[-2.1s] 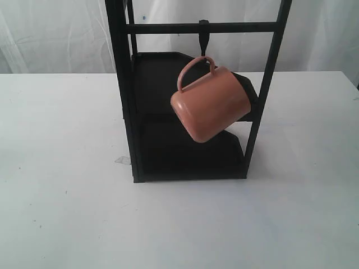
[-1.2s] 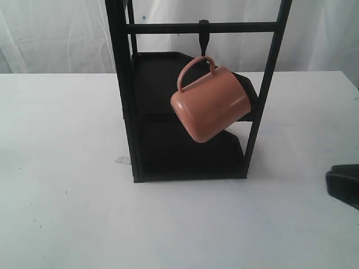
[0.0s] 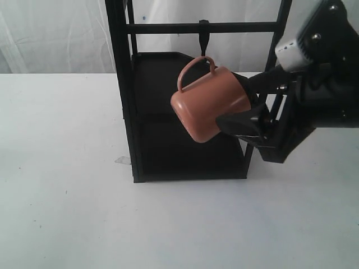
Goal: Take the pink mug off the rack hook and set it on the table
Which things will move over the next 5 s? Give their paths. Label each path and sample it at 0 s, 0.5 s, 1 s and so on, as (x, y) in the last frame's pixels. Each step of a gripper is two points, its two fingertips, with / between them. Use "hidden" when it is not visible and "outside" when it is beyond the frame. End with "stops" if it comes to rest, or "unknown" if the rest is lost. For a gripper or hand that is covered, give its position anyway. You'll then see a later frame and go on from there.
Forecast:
pink mug: (210, 102) (210, 102) (202, 103) (199, 100) (195, 99) (192, 96) (195, 91) (207, 120) (226, 179) (322, 182) (352, 200)
black shelf rack with hook: (191, 95) (191, 95) (191, 95) (191, 95) (191, 95) (191, 95) (197, 93) (200, 92) stops
robot's right gripper: (222, 121)/(251, 85) (203, 131)/(225, 99) (189, 129)/(209, 100) (177, 143)/(198, 116) (169, 149)/(189, 123) (174, 133)/(184, 120) (176, 116)/(186, 101) (182, 154)/(189, 138) (216, 232)/(218, 212) (350, 226)/outside outside

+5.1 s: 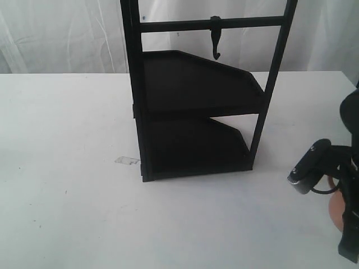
pink mug: (354, 205) (339, 210) (336, 212) (336, 214) (336, 215) (334, 215) (333, 215) stops
robot's right gripper: outside (353, 247)/outside (349, 252)/(358, 235) (350, 258)/outside (348, 257)/(358, 240) (345, 255)/(355, 239) (342, 254)/(353, 238) (341, 254)/(353, 237) (335, 241)/(355, 215) (334, 229)/(357, 204) (330, 203)/outside

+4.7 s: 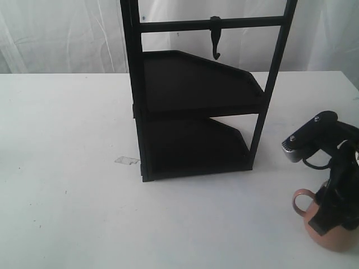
robot's right gripper: (331, 220)/(356, 195) (333, 183)/(358, 168) outside outside outside outside outside (358, 208)/(358, 208) stops

